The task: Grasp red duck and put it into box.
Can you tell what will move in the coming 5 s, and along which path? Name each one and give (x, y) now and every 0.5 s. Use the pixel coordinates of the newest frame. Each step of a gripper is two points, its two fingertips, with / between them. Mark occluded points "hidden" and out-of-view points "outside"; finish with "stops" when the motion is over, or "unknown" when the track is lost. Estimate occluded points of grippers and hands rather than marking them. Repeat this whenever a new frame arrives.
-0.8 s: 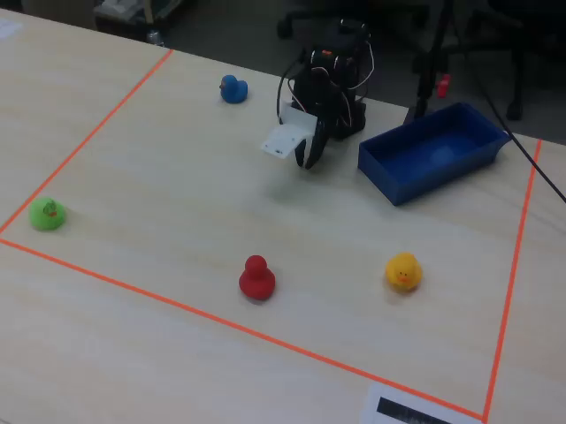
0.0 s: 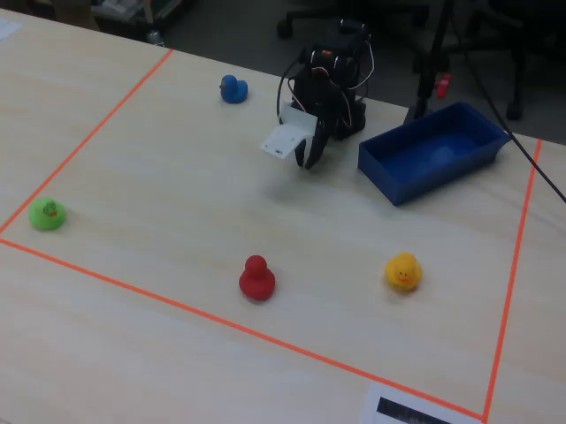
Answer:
red rubber duck: (257, 279) (257, 279) (257, 279) (257, 279) (257, 279) (257, 279) (257, 279) (257, 279) (256, 278) (268, 252) (345, 152)
gripper: (304, 166)/(305, 167) (304, 166)/(305, 167) (304, 166)/(305, 167) (304, 166)/(305, 167) (304, 166)/(305, 167) (262, 153)/(286, 162) (243, 236)/(268, 254) (236, 253)/(260, 271) (244, 265)/(267, 283) (242, 265)/(246, 268) (346, 138)/(351, 140)

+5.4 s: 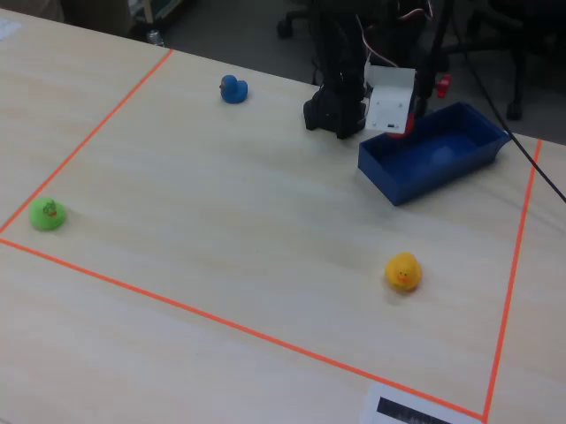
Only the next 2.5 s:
red rubber duck: (399, 119) (424, 127) (450, 134) stops
gripper: (388, 120)/(394, 120) (408, 121)/(419, 122) (320, 155)/(320, 155) (300, 189)/(300, 189) (303, 174)/(303, 174) (307, 167)/(307, 167)

